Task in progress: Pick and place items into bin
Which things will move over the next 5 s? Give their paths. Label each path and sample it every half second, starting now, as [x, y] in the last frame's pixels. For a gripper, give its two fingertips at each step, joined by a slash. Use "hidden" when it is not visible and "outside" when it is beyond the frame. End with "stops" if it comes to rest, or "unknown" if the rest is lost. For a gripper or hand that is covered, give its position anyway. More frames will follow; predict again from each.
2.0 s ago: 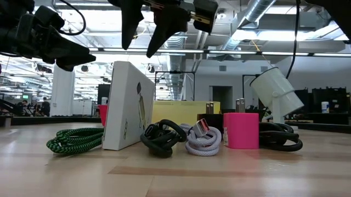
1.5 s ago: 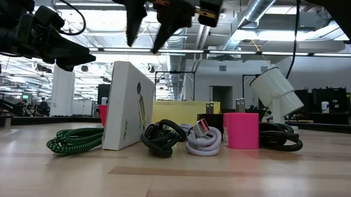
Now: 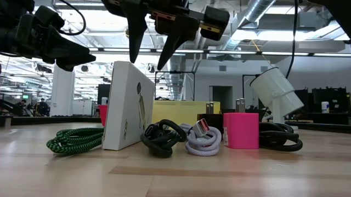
robot's right gripper: [135, 61]/[158, 68] [130, 69]/[154, 76] [131, 88]/[156, 94] [123, 88]/[148, 95] [129, 90]/[154, 96] [131, 91]/[156, 96] [134, 92]/[160, 97] [135, 92]/[160, 97] [139, 93]/[154, 96] [139, 92]/[153, 95] [140, 92]/[150, 95]

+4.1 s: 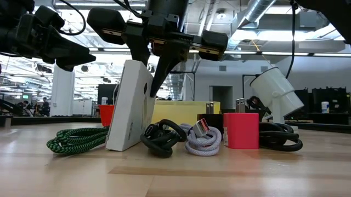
white cardboard box: [131, 105] [130, 105] [133, 96] [141, 74] [186, 45] [198, 26] [211, 40] [227, 62] [230, 80] [233, 83] [225, 84]
robot's right gripper: [141, 93]/[151, 95] [139, 92]/[154, 95] [141, 93]/[148, 94] [149, 71]/[158, 72] [191, 43]/[198, 43] [192, 22]/[197, 23] [229, 43]/[233, 43] [229, 59]/[233, 59] [224, 76]/[228, 76] [225, 78]/[229, 78] [220, 78]/[223, 78]

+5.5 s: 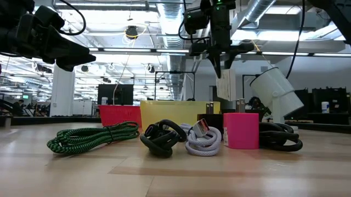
white cardboard box: [226, 84] [222, 106] stops
robot's right gripper: [219, 78]/[225, 78] [221, 78]/[228, 77] [217, 75]/[224, 75] [217, 42]/[224, 42] [231, 10]/[238, 14] [215, 25]/[225, 29] [168, 39]/[181, 45] [152, 61]/[165, 67] [213, 68]/[224, 70] [242, 66]/[254, 67] [268, 69]/[279, 71]

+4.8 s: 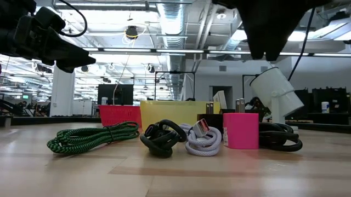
black cable with red strap: [274, 136] [274, 136] [274, 136] [274, 136] [274, 136] [274, 136] [277, 135] [283, 134] [289, 132] [268, 118] [229, 97]
robot's right gripper: [259, 58]/[271, 60] [280, 99]/[290, 100] [290, 124]/[300, 122] [271, 123]/[281, 121] [271, 123]/[280, 120] [271, 123]/[280, 121] [281, 138]/[290, 135] [290, 151]/[298, 149] [300, 149]/[306, 148] [310, 98]/[313, 97] [215, 49]/[218, 49]

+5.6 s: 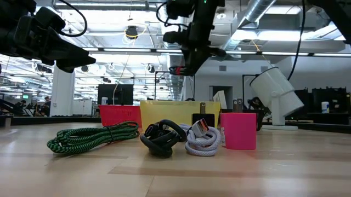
robot's right gripper: [187, 75]/[190, 76] [190, 77]/[194, 77] [184, 68]/[190, 69] [165, 26]/[173, 33] [155, 36]/[165, 44] [153, 53]/[164, 61] [159, 55]/[179, 68] [167, 58]/[189, 71] [170, 66]/[191, 77] [178, 86]/[199, 95] [185, 108]/[205, 115]

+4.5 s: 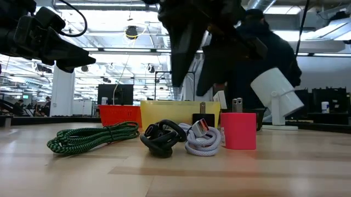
lavender braided USB cable: [201, 138] [201, 138] [201, 138] [203, 138] [214, 138] [214, 139] [209, 136] [192, 93] [186, 85] [185, 88] [184, 90]
pink wall charger: [239, 130] [239, 130] [242, 129] [248, 129] [257, 129] [249, 130] stops
robot's right gripper: [178, 86]/[199, 95] [185, 108]/[205, 115] [185, 119]/[205, 124] [184, 120]/[203, 125] [195, 141]/[214, 145] [194, 142]/[201, 144] [192, 140]/[197, 142] [181, 99]/[185, 100] [164, 64]/[167, 65] [181, 81]/[184, 82] [186, 82]/[194, 82]

